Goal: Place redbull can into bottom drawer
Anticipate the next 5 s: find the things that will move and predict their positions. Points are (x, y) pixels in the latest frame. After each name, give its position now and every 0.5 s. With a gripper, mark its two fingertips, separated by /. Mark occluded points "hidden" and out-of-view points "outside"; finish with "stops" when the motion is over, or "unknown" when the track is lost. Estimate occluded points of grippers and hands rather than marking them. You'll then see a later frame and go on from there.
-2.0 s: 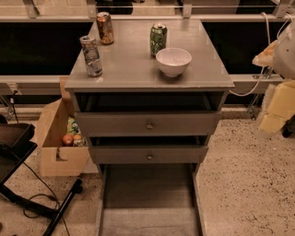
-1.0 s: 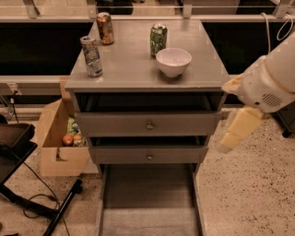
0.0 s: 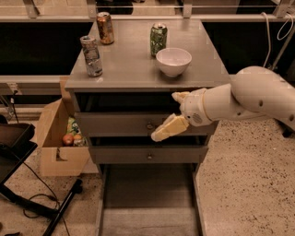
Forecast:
robot gripper with yellow fingers: (153, 138)/(173, 95) (152, 131)/(175, 89) (142, 123)/(167, 83) (127, 106)/(154, 69) (113, 91)/(141, 56) (103, 79)/(133, 47) (92, 70)/(126, 44) (85, 65)/(121, 43) (79, 62)/(114, 42) (74, 53)/(94, 41) (74, 49)/(89, 41)

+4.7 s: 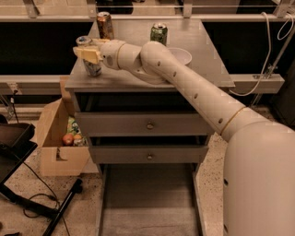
silver and blue Red Bull can: (89, 56) (88, 57) (86, 49) (86, 35) (88, 27) (91, 72) (107, 116) (123, 147) (126, 156) (129, 164) (129, 173)
robot gripper with yellow fingers: (74, 50)/(89, 41) (74, 49)/(89, 41) (72, 40)/(88, 32) (71, 26)/(89, 17) (71, 18)/(94, 5) (72, 63)/(95, 48) (90, 110)/(110, 95) (109, 145)/(125, 130) (113, 153)/(128, 139) (117, 160)/(132, 149) (118, 170)/(131, 160)

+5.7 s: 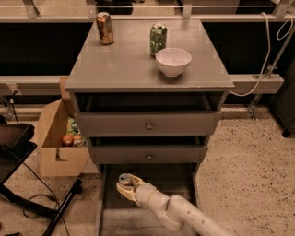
silver and blue Red Bull can: (126, 186) (123, 191) (120, 195) (121, 194) (123, 192) (129, 192) stops
robot gripper with yellow fingers: (117, 184)/(129, 175) (114, 190)/(126, 180) (112, 195)/(124, 185) (113, 193)/(125, 183) (116, 193)/(126, 182) (122, 194)/(131, 182) (124, 195)/(133, 183) (124, 196)/(132, 183) (123, 197)/(131, 183) (124, 200)/(132, 182) (128, 204)/(136, 180)

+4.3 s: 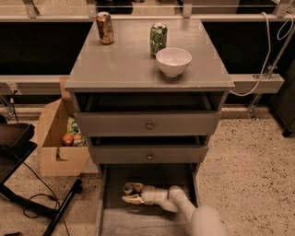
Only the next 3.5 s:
robot gripper with yellow fingers: (122, 198)/(130, 183) (127, 203)/(134, 181) (131, 207)/(138, 178) (139, 212)/(143, 180) (151, 216)/(155, 183) (160, 219)/(166, 183) (163, 221)/(170, 179) (165, 221)/(172, 176)

